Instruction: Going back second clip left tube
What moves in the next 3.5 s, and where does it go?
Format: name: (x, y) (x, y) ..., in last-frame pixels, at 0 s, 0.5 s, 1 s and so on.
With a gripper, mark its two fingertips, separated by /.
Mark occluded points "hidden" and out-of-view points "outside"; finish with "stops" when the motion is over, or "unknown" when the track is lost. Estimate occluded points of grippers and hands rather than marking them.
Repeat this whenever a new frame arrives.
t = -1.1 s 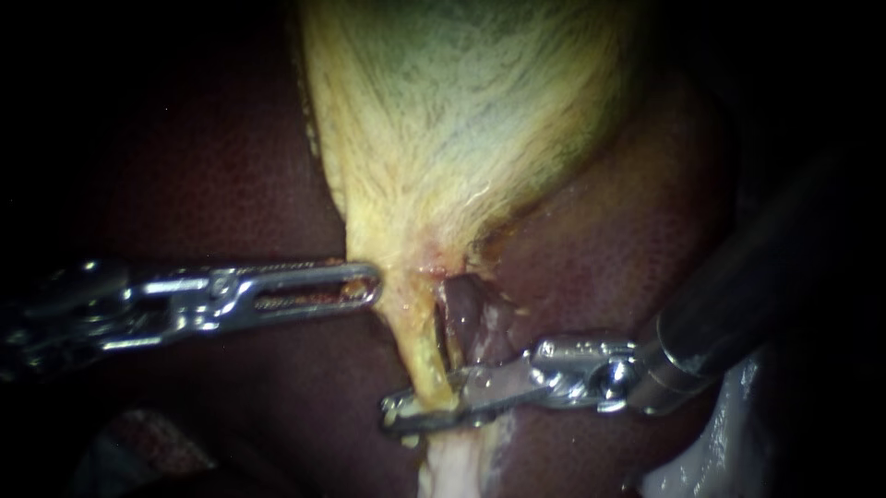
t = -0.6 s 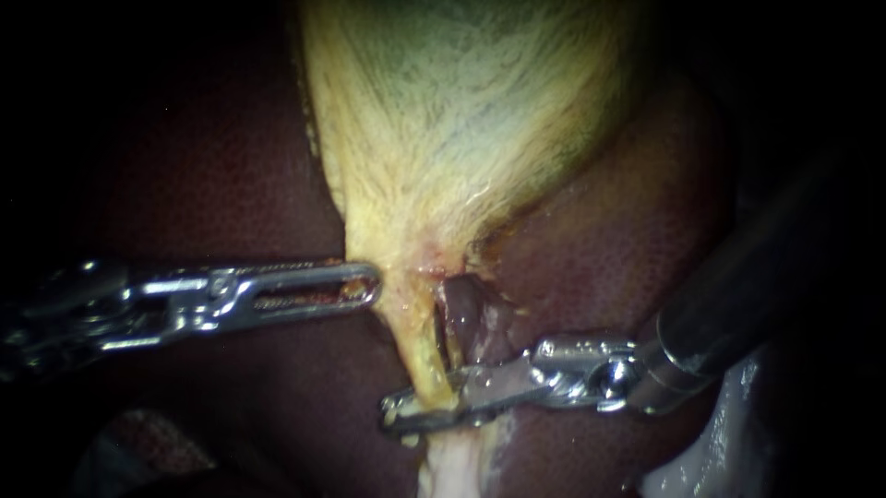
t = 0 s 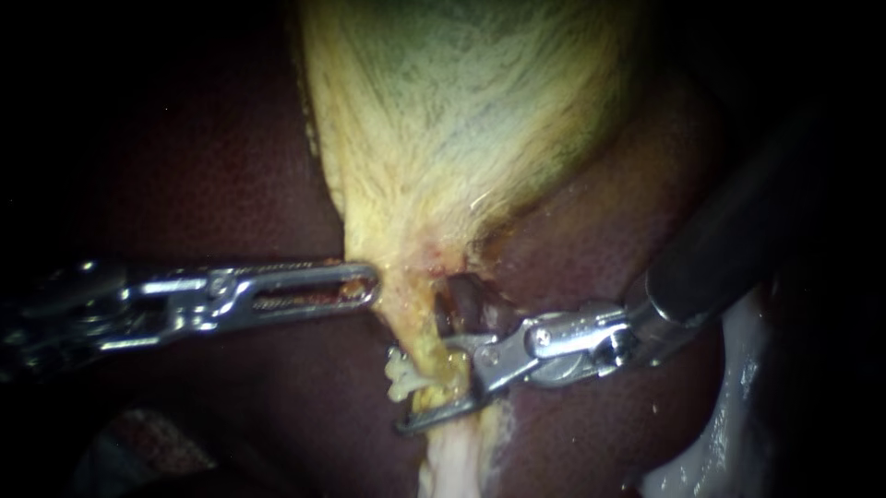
white surgical clip: (419, 375) (425, 376) (407, 398) (419, 389) (418, 394) stops
left gripper: (381, 284)/(378, 290) (381, 284)/(378, 290) (381, 284)/(378, 290) (381, 284)/(378, 290) (380, 286)/(377, 292) (382, 284)/(379, 290) (399, 274)/(396, 282) (426, 273)/(422, 282)
right gripper: (392, 353)/(397, 429) (411, 346)/(413, 425) (360, 382)/(371, 457) (383, 347)/(388, 419) (438, 332)/(445, 409) (504, 287)/(513, 372) (528, 282)/(541, 368) (532, 284)/(544, 369)

